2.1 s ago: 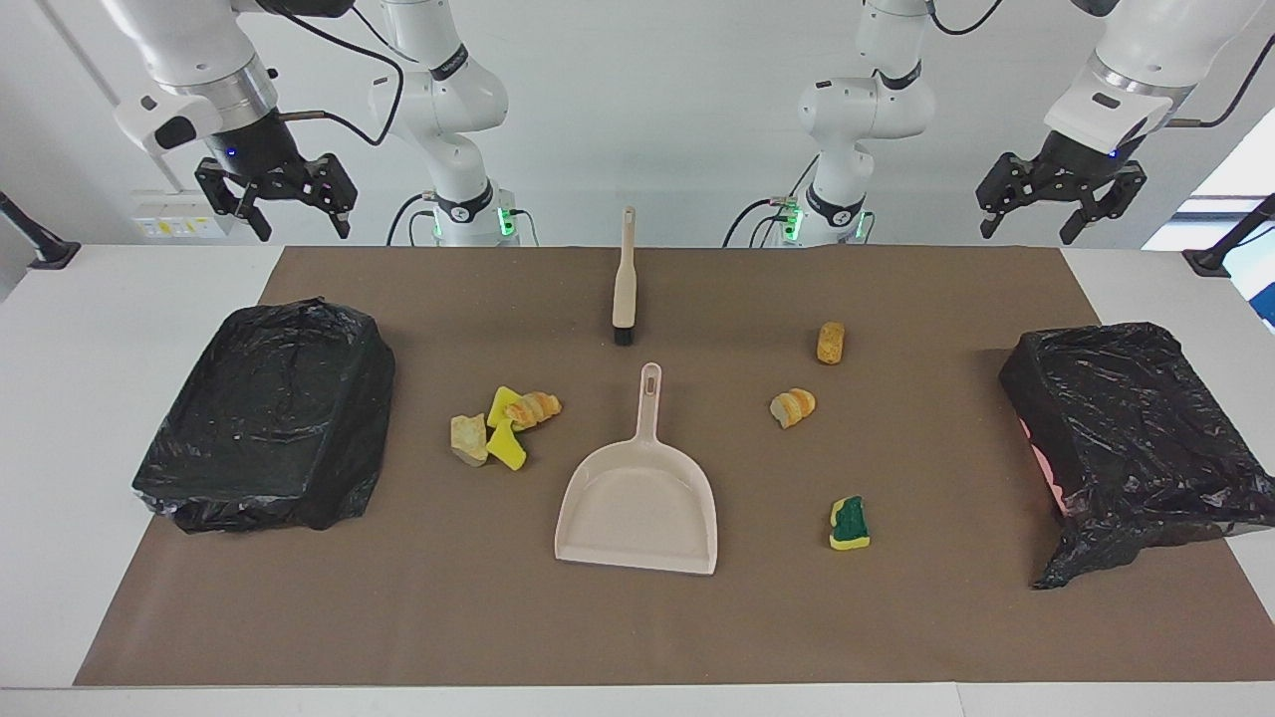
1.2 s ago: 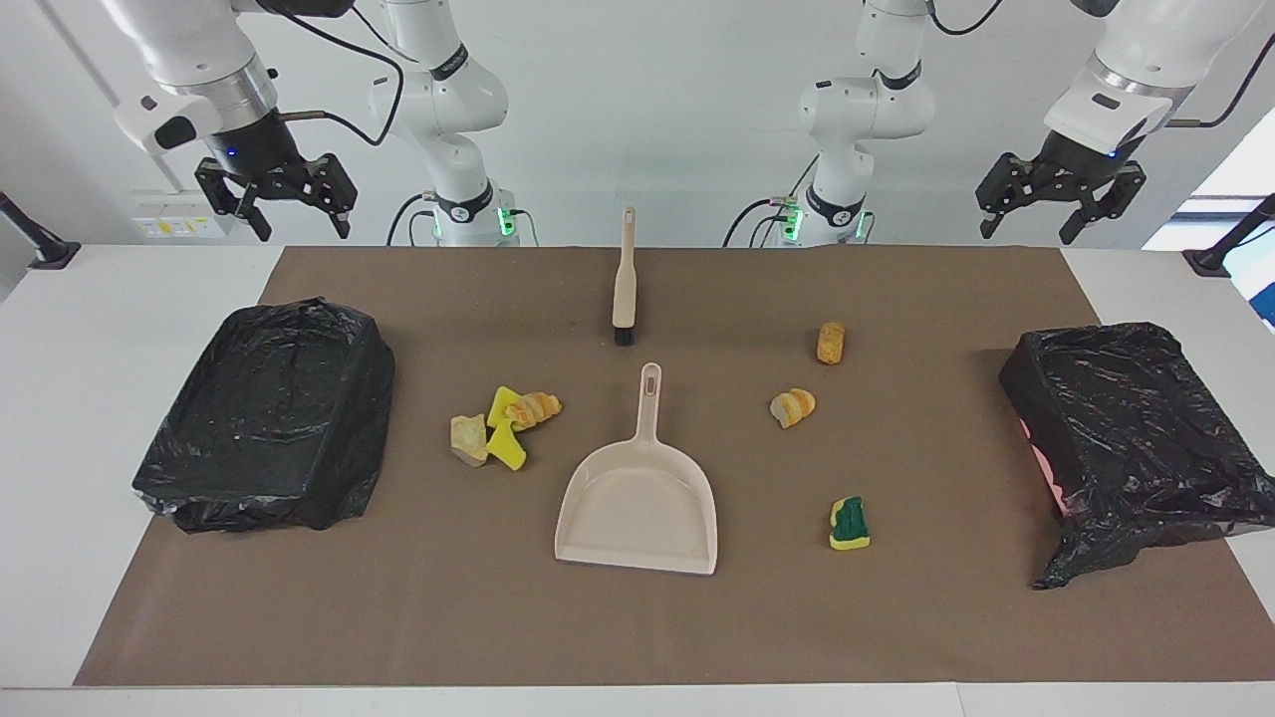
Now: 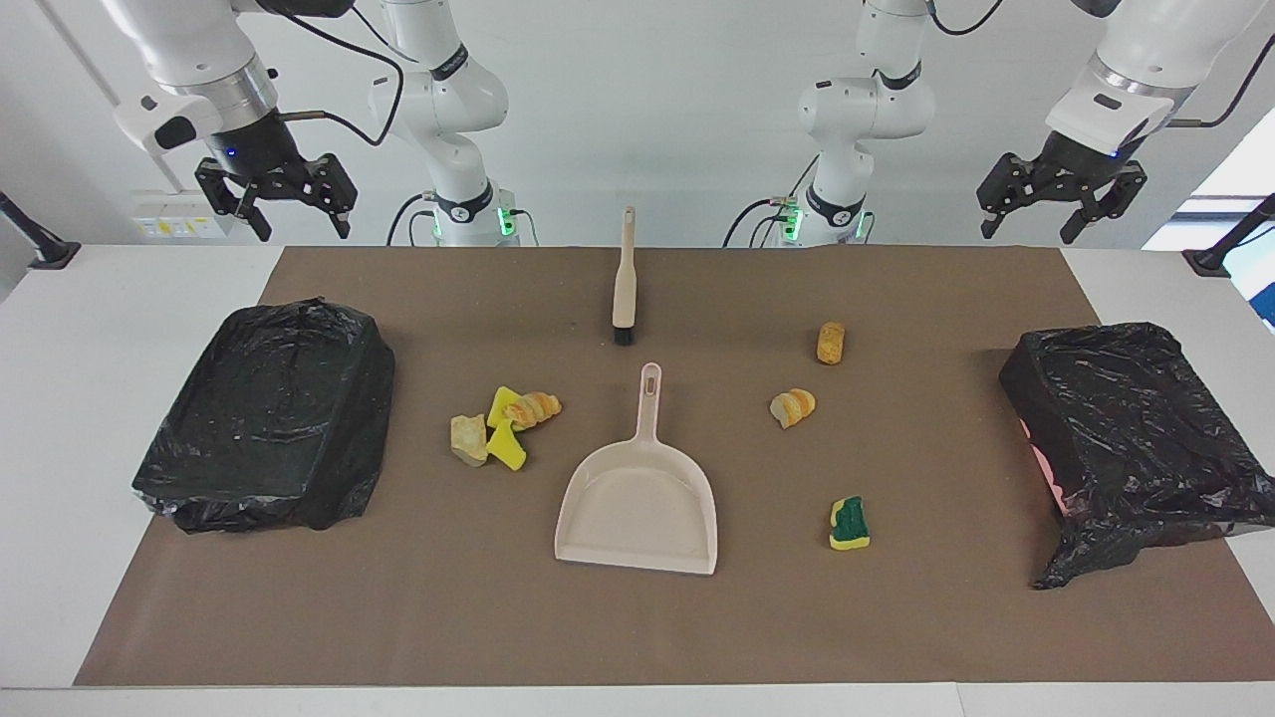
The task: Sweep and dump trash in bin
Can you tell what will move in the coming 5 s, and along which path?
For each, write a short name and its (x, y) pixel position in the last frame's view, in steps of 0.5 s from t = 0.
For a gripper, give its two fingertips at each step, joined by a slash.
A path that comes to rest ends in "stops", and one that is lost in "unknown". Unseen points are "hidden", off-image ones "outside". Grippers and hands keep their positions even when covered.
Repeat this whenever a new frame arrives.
robot's left gripper: (992, 232)/(1066, 237) (973, 232)/(1046, 239) (923, 230)/(995, 237) (832, 239)/(898, 246) (743, 250)/(805, 255) (683, 249)/(740, 255) (653, 242)/(706, 248) (622, 238)/(670, 244) (616, 235)/(662, 242) (614, 231)/(659, 238) (613, 242)/(651, 248)
robot's right gripper: (270, 236)/(343, 234) (270, 236)/(343, 234) (270, 236)/(343, 234) (270, 236)/(343, 234) (270, 236)/(343, 234) (270, 236)/(343, 234) (270, 236)/(343, 234) (275, 232)/(347, 229) (285, 225)/(356, 221) (364, 278)/(434, 274) (439, 325)/(504, 327)

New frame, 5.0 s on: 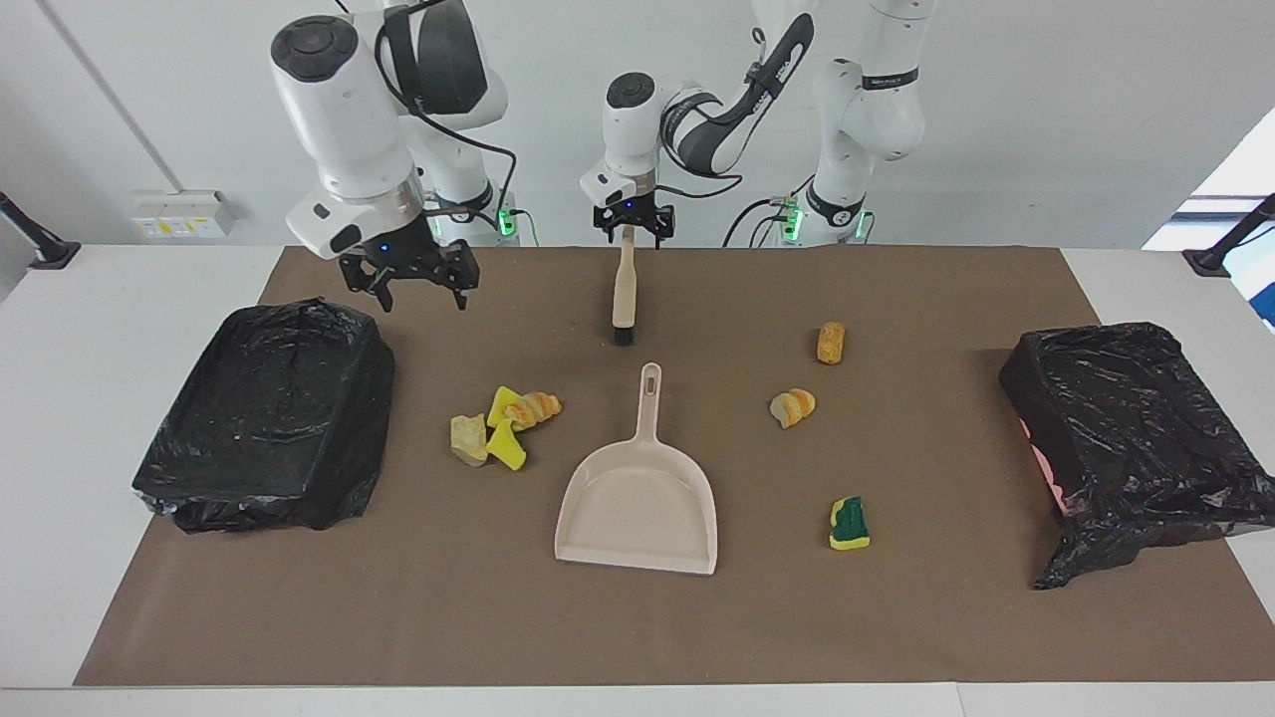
beige hand brush: (626, 285) (626, 285) (654, 286) (788, 280) (829, 271) (827, 289) (818, 314) (821, 338) (842, 356) (854, 367) (834, 371)
pale pink dustpan: (637, 498) (637, 498) (637, 498) (637, 498) (637, 498) (636, 498) (649, 487) (659, 447) (661, 408) (679, 395) (686, 396)
brown oval bread roll: (831, 343) (831, 343) (831, 343) (831, 343) (831, 343) (831, 343) (823, 357) (817, 382) (819, 390) (819, 390) (804, 389)
robot's left gripper: (614, 243)/(650, 248) (628, 248)/(641, 249) (678, 239)/(690, 238) (756, 231)/(769, 226) (788, 239)/(798, 230) (792, 266)/(799, 257) (769, 296)/(775, 285) (762, 320)/(769, 310) (809, 326)/(819, 319) (824, 327)/(837, 324) (789, 326)/(802, 327)
robot's right gripper: (445, 329)/(509, 330) (497, 350)/(558, 352) (517, 364)/(576, 367) (580, 403)/(637, 409) (620, 406)/(676, 409) (626, 404)/(664, 406) (630, 402)/(648, 400) (570, 371)/(585, 358) (562, 379)/(570, 363) (593, 369)/(599, 354) (608, 365)/(615, 351)

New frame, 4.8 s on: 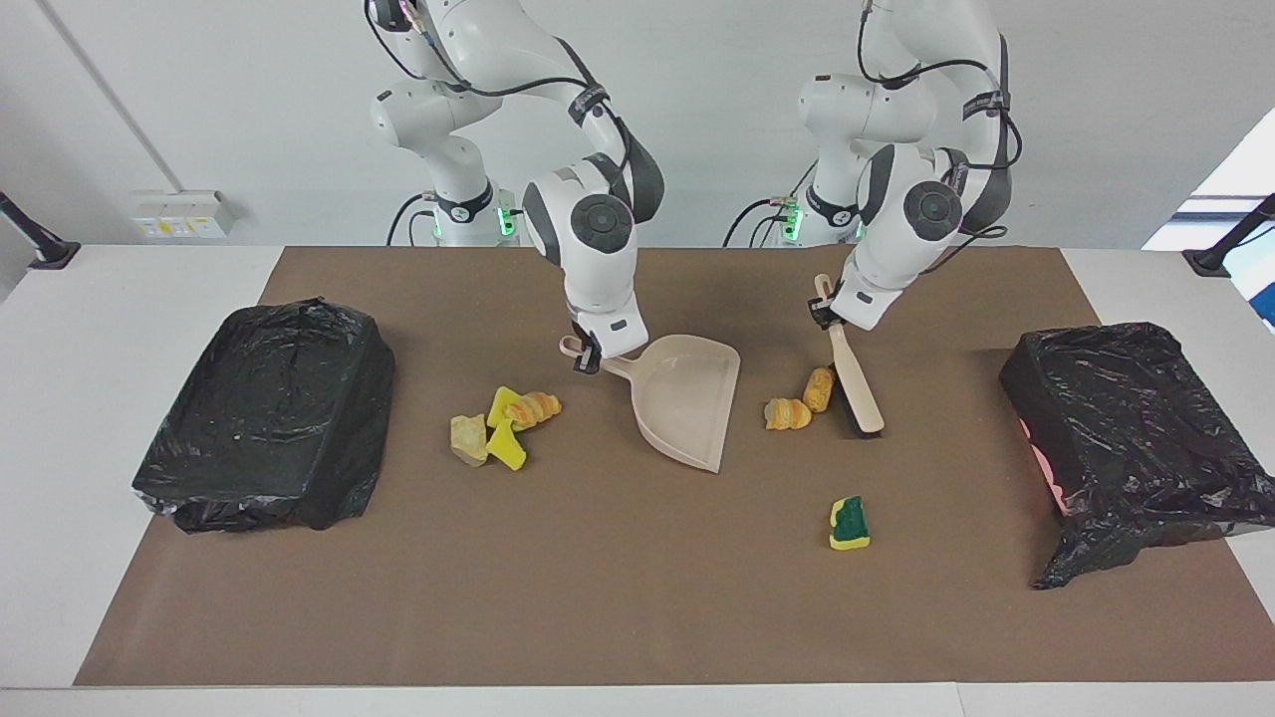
beige hand brush: (851, 368) (809, 375) (762, 376) (868, 471) (909, 518) (913, 526) (813, 468) (761, 426) (755, 398) (762, 370) (739, 319)
pale pink dustpan: (681, 396) (692, 396) (697, 398) (697, 398) (697, 398) (697, 398) (697, 398) (697, 398) (697, 400) (679, 414) (616, 428)
brown oval bread roll: (819, 390) (777, 386) (672, 380) (673, 380) (673, 380) (673, 380) (673, 380) (673, 380) (675, 382) (658, 396) (599, 403)
striped croissant piece: (787, 414) (760, 420) (694, 416) (693, 416) (693, 416) (693, 416) (693, 416) (693, 418) (680, 418) (657, 432) (587, 444)
yellow and green sponge piece: (849, 522) (849, 522) (849, 522) (849, 522) (849, 522) (849, 522) (781, 469) (734, 428) (721, 424) (690, 442) (617, 456)
robot's left gripper: (817, 326)/(831, 326) (748, 318)/(761, 321) (758, 325)/(772, 328) (856, 405)/(873, 408) (912, 461)/(929, 465) (869, 456)/(885, 462) (818, 404)/(831, 412) (747, 354)/(760, 359) (751, 344)/(765, 348) (756, 320)/(771, 322) (731, 269)/(745, 269)
robot's right gripper: (600, 367)/(607, 352) (608, 365)/(616, 351) (608, 365)/(616, 351) (609, 366)/(616, 352) (610, 366)/(617, 352) (610, 366)/(617, 352) (610, 366)/(617, 352) (610, 366)/(617, 352) (609, 366)/(617, 352) (596, 375)/(604, 361) (536, 372)/(548, 358)

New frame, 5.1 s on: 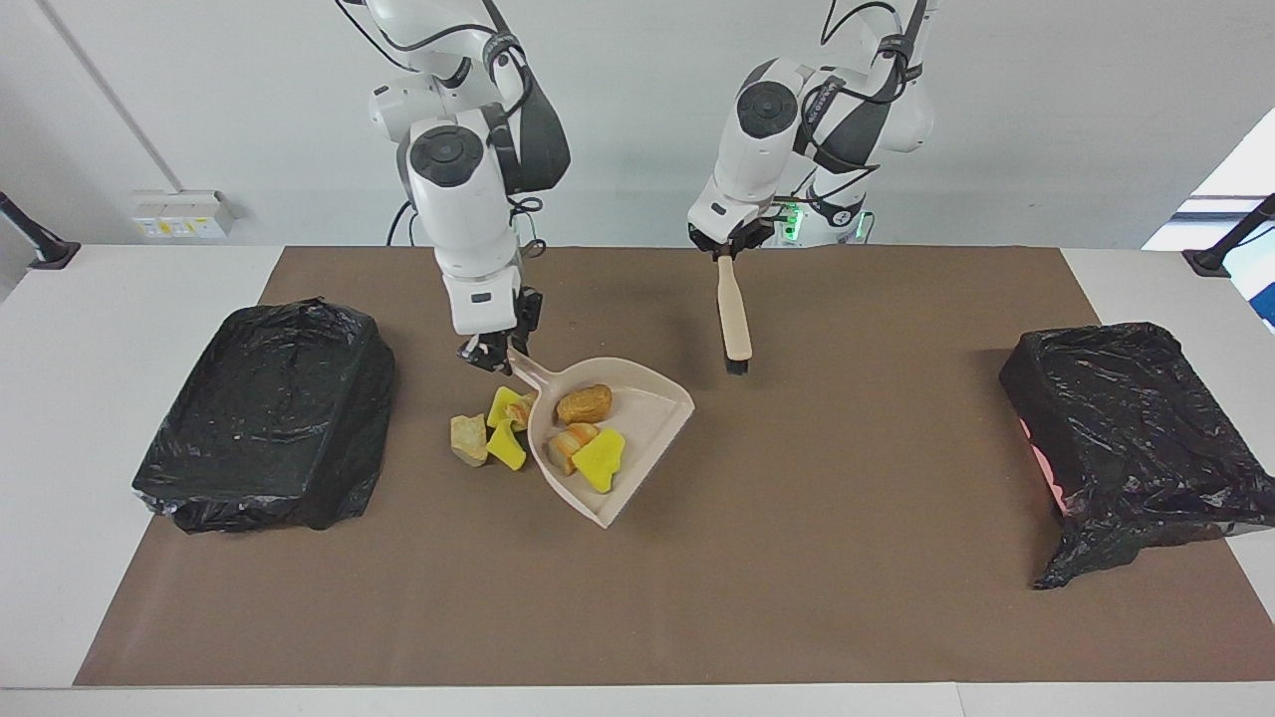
beige hand brush: (731, 307) (691, 284) (681, 279) stops
pale pink dustpan: (600, 430) (452, 425) (291, 390) (221, 373) (203, 374) (189, 377) (190, 357) (227, 309) (358, 324) (432, 356) (604, 450)
brown oval bread roll: (584, 404) (442, 396) (283, 364) (224, 346) (253, 342) (260, 350) (287, 349) stops
striped croissant piece: (570, 446) (424, 442) (265, 409) (201, 392) (222, 393) (262, 394) (275, 392) stops
yellow and green sponge piece: (600, 458) (452, 453) (298, 413) (241, 392) (266, 384) (298, 385) stops
robot's left gripper: (720, 260)/(734, 260) (676, 243)/(689, 242) (666, 243)/(678, 242) (667, 243)/(679, 243) (661, 248)/(690, 246) (681, 290)/(732, 292) (795, 280)/(860, 285) (938, 245)/(1009, 248) (961, 238)/(1036, 246) (995, 235)/(1070, 244) (993, 235)/(1069, 244)
robot's right gripper: (515, 371)/(528, 358) (366, 368)/(382, 353) (166, 340)/(183, 324) (83, 332)/(97, 316) (66, 350)/(73, 332) (60, 363)/(59, 344) (42, 347)/(39, 328) (84, 272)/(87, 252) (273, 251)/(288, 238) (433, 283)/(452, 277) (578, 347)/(598, 345)

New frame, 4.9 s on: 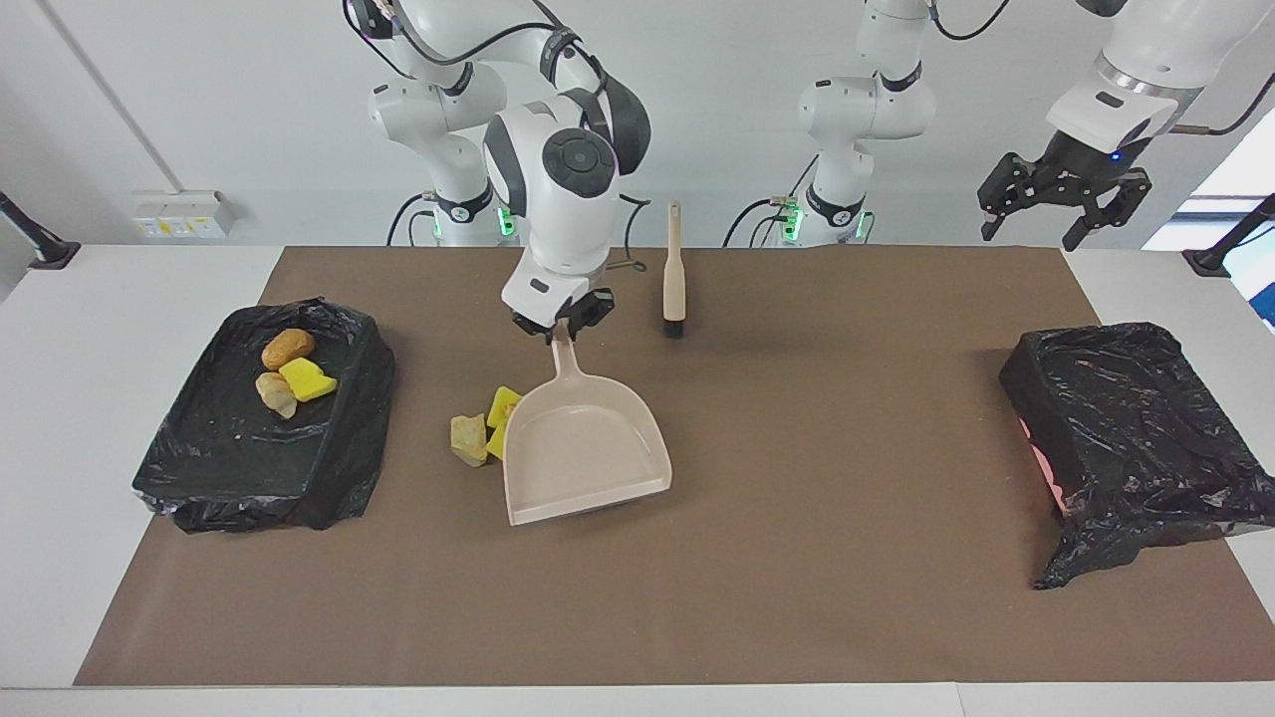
pale pink dustpan: (584, 442) (658, 473) (674, 493) (683, 502) stops
robot's left gripper: (993, 235)/(1069, 244) (993, 236)/(1068, 245) (993, 236)/(1068, 245) (993, 236)/(1068, 245) (992, 235)/(1067, 245) (990, 239)/(1066, 248) (919, 284)/(994, 297) (811, 331)/(881, 343) (715, 363)/(780, 373) (678, 399)/(737, 410) (658, 408)/(713, 418)
robot's right gripper: (541, 337)/(561, 334) (649, 375)/(668, 375) (669, 403)/(688, 403) (674, 409)/(693, 409) (662, 403)/(700, 400) (623, 346)/(683, 341) (601, 253)/(659, 246) (622, 221)/(672, 217) (645, 219)/(691, 219) (646, 229)/(691, 231) (651, 228)/(688, 229)

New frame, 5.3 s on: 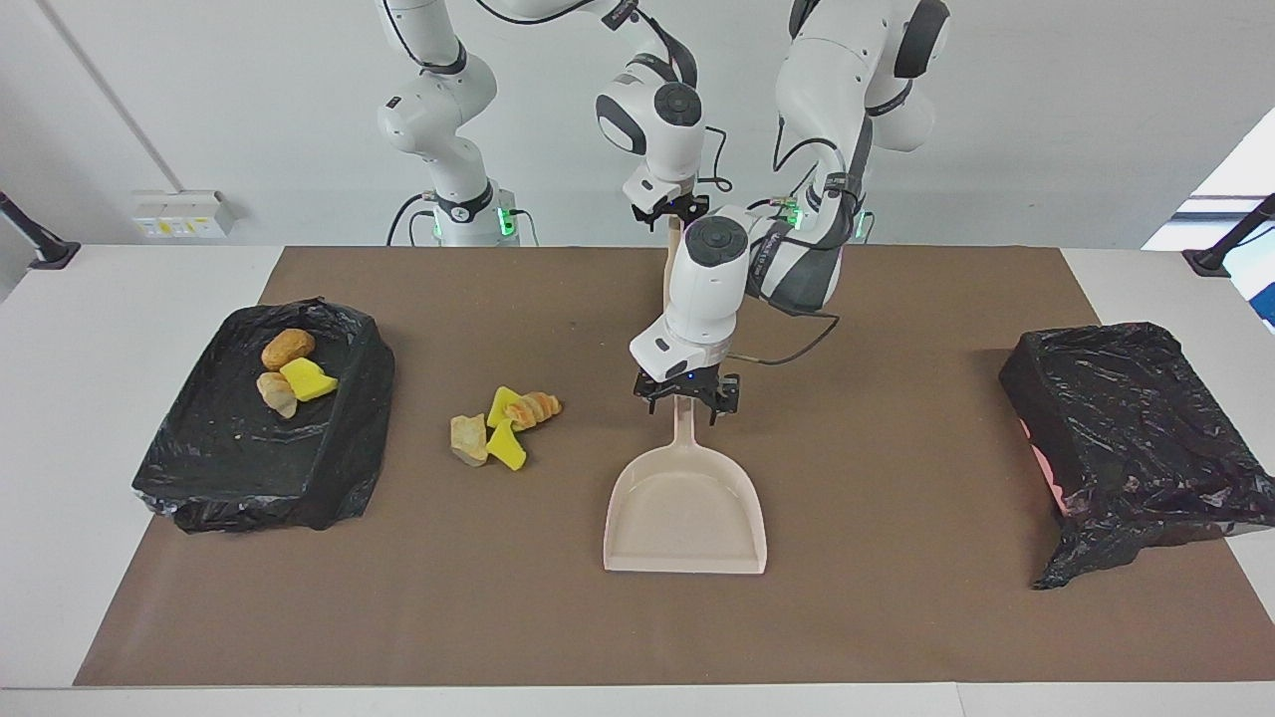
beige hand brush: (673, 277) (671, 277) (663, 278) (644, 280) (588, 309) (491, 368) (426, 409) (440, 410) (494, 392) (585, 359) (616, 345)
pale pink dustpan: (685, 502) (678, 503) (678, 494) (689, 477) (685, 456) (669, 425) (654, 399) (651, 391) (653, 389) (659, 387) (665, 388)
pale bread chunk: (468, 438) (468, 438) (468, 438) (468, 438) (468, 438) (468, 438) (468, 438) (481, 432) (524, 416) (616, 391) (647, 384)
yellow and green sponge piece: (504, 406) (504, 406) (504, 406) (504, 406) (504, 406) (504, 406) (504, 406) (513, 402) (549, 387) (634, 361) (665, 361)
yellow and green sponge piece: (506, 446) (506, 446) (506, 446) (506, 446) (506, 446) (506, 446) (506, 446) (518, 440) (563, 423) (661, 397) (677, 406)
striped croissant piece: (532, 408) (532, 408) (532, 408) (532, 408) (532, 408) (532, 408) (532, 408) (541, 403) (569, 383) (627, 343) (655, 345)
robot's left gripper: (656, 414)/(708, 423) (675, 422)/(695, 425) (709, 391)/(728, 398) (754, 386)/(770, 399) (749, 381)/(760, 396) (729, 367)/(737, 381) (719, 348)/(726, 362) (720, 348)/(727, 363) (724, 348)/(731, 362) (726, 347)/(733, 361) (739, 354)/(745, 369)
robot's right gripper: (661, 229)/(681, 230) (669, 230)/(681, 230) (648, 228)/(661, 229) (578, 244)/(592, 246) (520, 282)/(535, 284) (430, 326)/(446, 326) (397, 353)/(413, 353) (428, 348)/(443, 347) (499, 329)/(513, 327) (563, 304)/(577, 301) (597, 281)/(611, 278)

